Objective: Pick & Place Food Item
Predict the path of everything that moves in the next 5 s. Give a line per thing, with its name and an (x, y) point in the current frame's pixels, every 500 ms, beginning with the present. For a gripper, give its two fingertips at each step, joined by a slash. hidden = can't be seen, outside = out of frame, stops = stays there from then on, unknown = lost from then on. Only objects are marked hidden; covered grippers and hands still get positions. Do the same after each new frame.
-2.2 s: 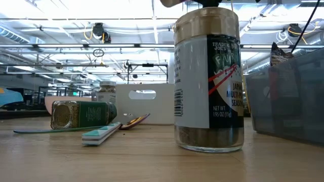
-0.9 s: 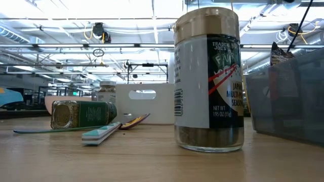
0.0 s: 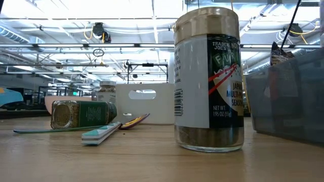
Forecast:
purple-label jar with black lid: (323, 20) (293, 33) (303, 53) (310, 64) (316, 74) (319, 77) (312, 82) (306, 83) stops
robot's right gripper: outside (311, 12)/(269, 21) outside/(286, 18) outside/(286, 38) outside/(293, 57) outside/(302, 55) outside/(284, 59) (323, 55)/(269, 55) (323, 9)/(272, 14) outside outside

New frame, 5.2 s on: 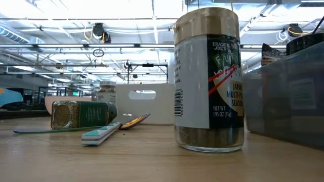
robot's right gripper: outside outside outside outside outside outside outside outside outside outside/(156, 3) outside/(155, 1)

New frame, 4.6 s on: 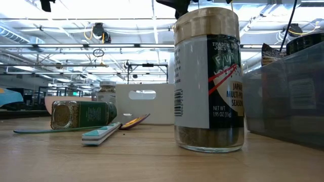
robot's left gripper: outside outside outside (77, 14)/outside (52, 12)/outside (61, 0)/outside outside (108, 38)/(132, 23) (84, 64)/(101, 59) (67, 66)/(86, 64) (67, 74)/(95, 69)
robot's right gripper: outside/(156, 3) outside/(155, 1) outside/(155, 1) outside/(155, 2) outside outside/(194, 3) outside/(232, 11) (254, 9)/(243, 28) (253, 8)/(242, 28) (255, 6)/(244, 27) (255, 7)/(243, 27)

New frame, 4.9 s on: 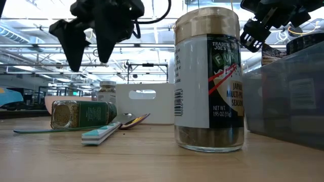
green-label spice jar: (84, 115) (84, 115) (85, 115) (83, 115) (82, 114) (87, 47) hidden hidden hidden hidden hidden
robot's left gripper: (70, 70)/(96, 63) (59, 91)/(87, 89) (57, 109)/(87, 107) (51, 123)/(81, 122) (53, 125)/(74, 124) (60, 70)/(79, 59) (141, 0)/outside outside outside outside outside
robot's right gripper: (255, 7)/(243, 27) (252, 3)/(241, 24) (252, 3)/(241, 24) (252, 3)/(241, 23) (251, 3)/(241, 24) outside/(234, 12) outside outside outside outside outside

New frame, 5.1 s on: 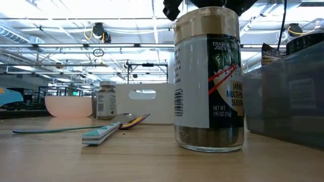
robot's left gripper: outside outside outside outside outside outside outside outside outside (117, 3)/outside (118, 8)/outside

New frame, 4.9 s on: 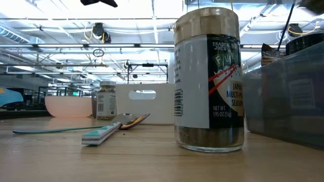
robot's left gripper: (117, 7)/outside (120, 17)/outside (124, 18)/outside (124, 17)/outside (123, 20)/outside (120, 22)/(132, 1) (120, 22)/(131, 1) (120, 23)/(131, 2) (120, 23)/(131, 2) (122, 16)/outside (116, 19)/outside

